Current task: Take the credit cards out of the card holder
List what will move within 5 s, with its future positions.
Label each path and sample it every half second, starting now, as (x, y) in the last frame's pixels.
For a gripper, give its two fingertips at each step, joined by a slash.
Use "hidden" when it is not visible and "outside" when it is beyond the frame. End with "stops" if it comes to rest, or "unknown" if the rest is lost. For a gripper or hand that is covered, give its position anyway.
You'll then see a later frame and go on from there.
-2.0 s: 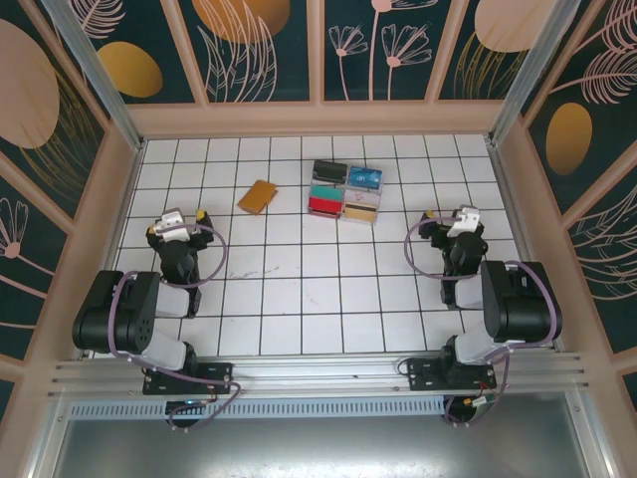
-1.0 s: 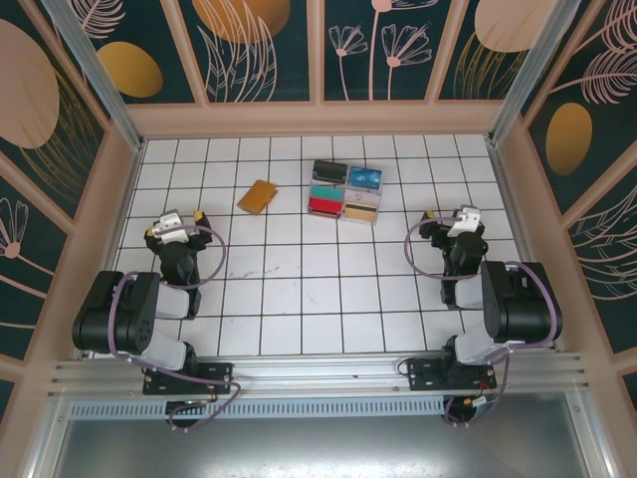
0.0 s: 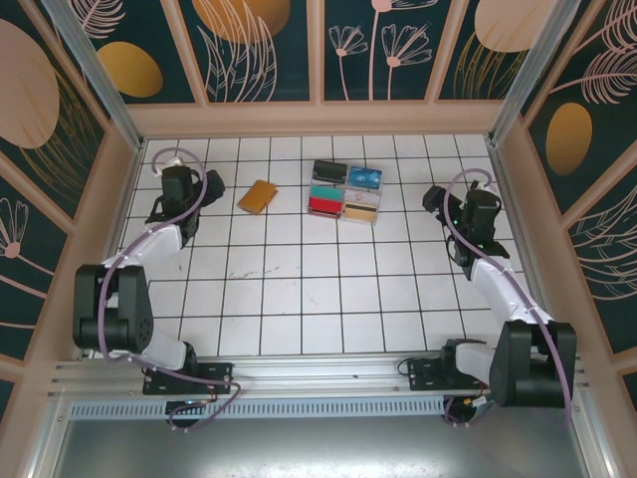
orange leather card holder: (258, 196) (258, 196) (258, 196) (263, 220) (270, 250) (273, 261) (277, 270) (280, 278) (281, 279) (279, 278) (281, 271)
robot's left gripper: (180, 194)/(210, 178) (228, 176)/(250, 162) (248, 183)/(264, 174) (255, 195)/(268, 189) (266, 242)/(277, 237) (265, 243)/(280, 238) (256, 261)/(271, 257) (266, 273)/(278, 270) (264, 278)/(276, 275) (265, 278)/(275, 275) (261, 279)/(271, 275)
robot's right gripper: (434, 192)/(461, 211) (419, 202)/(443, 222) (416, 205)/(437, 225) (411, 207)/(433, 227) (374, 215)/(398, 231) (326, 234)/(347, 248) (310, 239)/(329, 253) (303, 248)/(322, 260) (291, 275)/(307, 284) (284, 268)/(296, 275) (283, 267)/(286, 269)

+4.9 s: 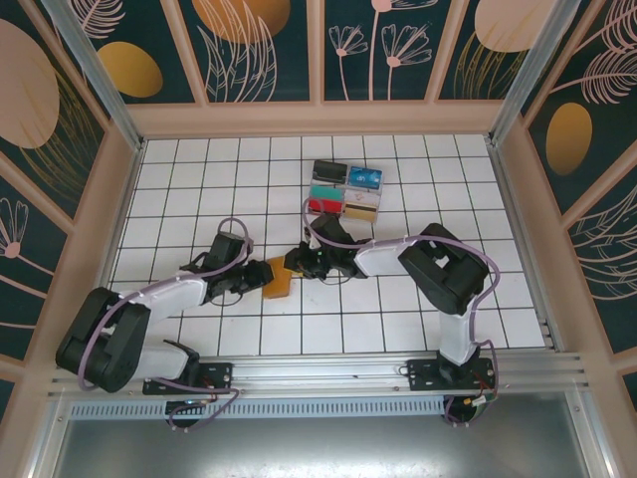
orange leather card holder: (276, 277) (305, 248) (350, 236) (347, 253) (341, 262) (338, 265) (336, 267) (336, 268) (344, 277) (345, 279) (340, 275)
robot's left gripper: (263, 279)/(272, 276) (243, 255)/(270, 241) (229, 256)/(257, 239) (222, 256)/(251, 240) (228, 259)/(257, 245) (230, 260)/(259, 247) (250, 263)/(274, 252) (248, 258)/(274, 246) (249, 256)/(273, 245) (282, 256)/(301, 249) (299, 258)/(314, 253)
robot's right gripper: (284, 267)/(288, 269) (311, 238)/(314, 239) (357, 223)/(361, 222) (328, 244)/(344, 241) (337, 238)/(358, 241) (327, 240)/(345, 243) (337, 242)/(357, 246) (314, 242)/(333, 243) (305, 270)/(323, 268) (357, 274)/(374, 283) (347, 267)/(355, 271)

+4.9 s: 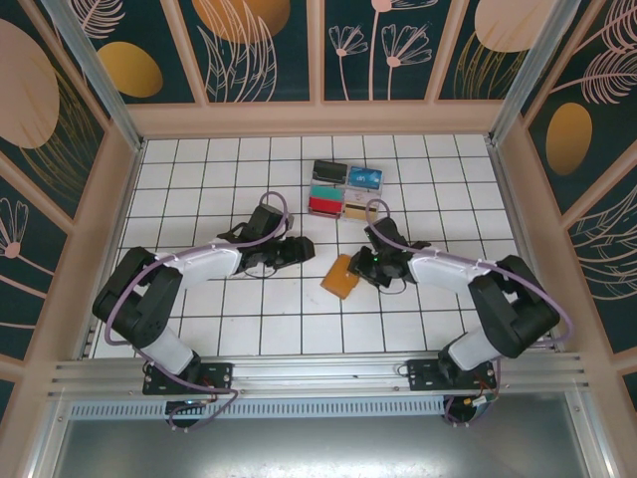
orange leather card holder: (341, 276) (334, 274) (330, 273) (330, 272) (331, 271) (329, 269) (326, 267) (324, 268) (322, 269) (313, 268) (302, 267)
robot's left gripper: (297, 258)/(312, 253) (305, 271)/(317, 266) (311, 276)/(320, 271) (318, 275)/(324, 271) (322, 271)/(324, 270) (318, 268)/(320, 267) (316, 268)/(318, 266) (317, 268)/(318, 266) (314, 269)/(320, 266) (269, 247)/(297, 235) (234, 250)/(262, 235)
robot's right gripper: (352, 270)/(361, 275) (338, 258)/(348, 261) (332, 264)/(343, 265) (331, 267)/(340, 269) (331, 268)/(342, 269) (350, 270)/(355, 270) (346, 265)/(363, 268) (336, 263)/(352, 264) (344, 263)/(346, 264) (324, 253)/(324, 253) (296, 253)/(297, 253)

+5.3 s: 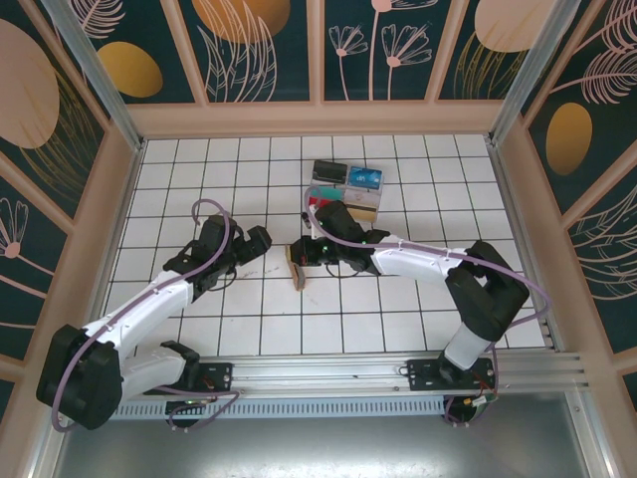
orange leather card holder: (296, 267) (282, 273) (280, 275) (286, 272) (289, 271) (292, 271) (294, 271) (299, 271) (307, 269) (310, 263) (310, 264)
robot's left gripper: (235, 253)/(263, 238) (240, 255)/(268, 240) (262, 268)/(279, 257) (268, 272)/(281, 264) (271, 272)/(283, 264) (282, 269)/(292, 262) (295, 263)/(302, 257) (309, 270)/(317, 263) (315, 260)/(322, 255) (317, 258)/(323, 255) (317, 254)/(319, 252)
robot's right gripper: (290, 256)/(291, 256) (285, 253)/(286, 253) (321, 259)/(322, 259) (327, 261)/(328, 261) (328, 262)/(328, 262) (328, 264)/(328, 264) (329, 267)/(330, 267) (330, 260)/(344, 262) (343, 234)/(358, 239) (328, 250)/(333, 251) (332, 256)/(335, 256)

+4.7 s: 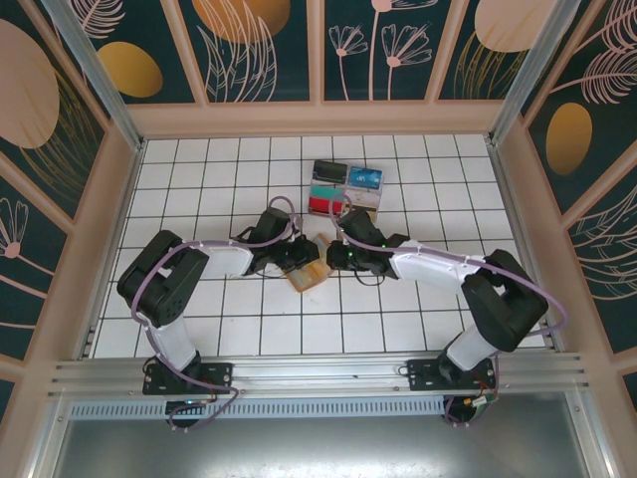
gold credit card: (320, 256) (320, 257) (320, 258) (318, 260) (316, 261) (317, 259) (316, 259) (315, 260) (296, 264) (284, 239) (289, 216)
robot's left gripper: (318, 258)/(320, 256) (312, 254)/(314, 253) (300, 272)/(303, 271) (295, 269)/(297, 268) (294, 257)/(298, 255) (297, 262)/(303, 257) (300, 263)/(306, 259) (305, 262)/(307, 261) (290, 264)/(291, 263) (275, 238)/(276, 238) (282, 214)/(282, 213)
robot's right gripper: (331, 258)/(335, 258) (328, 254)/(333, 254) (327, 255)/(337, 255) (320, 264)/(330, 264) (317, 249)/(327, 250) (318, 257)/(328, 258) (315, 261)/(324, 262) (317, 262)/(325, 262) (321, 259)/(329, 260) (309, 228)/(324, 232) (292, 193)/(302, 198)

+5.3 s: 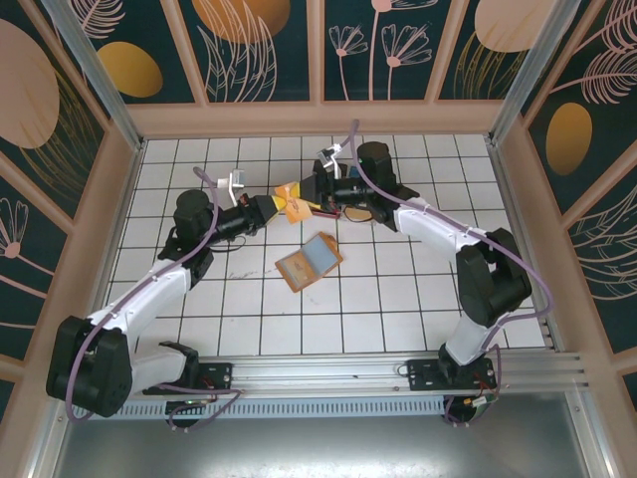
gold credit card: (293, 202) (293, 196) (313, 179) (345, 181) (358, 193) (360, 202) (360, 206) (360, 208) (360, 209) (360, 209) hidden
robot's left gripper: (284, 203)/(284, 203) (278, 205)/(282, 197) (246, 242)/(268, 225) (235, 244)/(261, 229) (242, 248)/(268, 234) (247, 251)/(272, 236) (248, 251)/(273, 236) (248, 250)/(274, 235) (249, 250)/(275, 236) (244, 255)/(269, 240) (239, 260)/(264, 244)
robot's right gripper: (291, 194)/(297, 198) (292, 192)/(292, 192) (314, 169)/(314, 169) (341, 174)/(342, 173) (356, 198)/(356, 197) (355, 200)/(355, 199) (355, 204)/(355, 204) (355, 211)/(355, 209) (352, 209)/(354, 201) (331, 202)/(335, 191) (291, 232)/(302, 225)

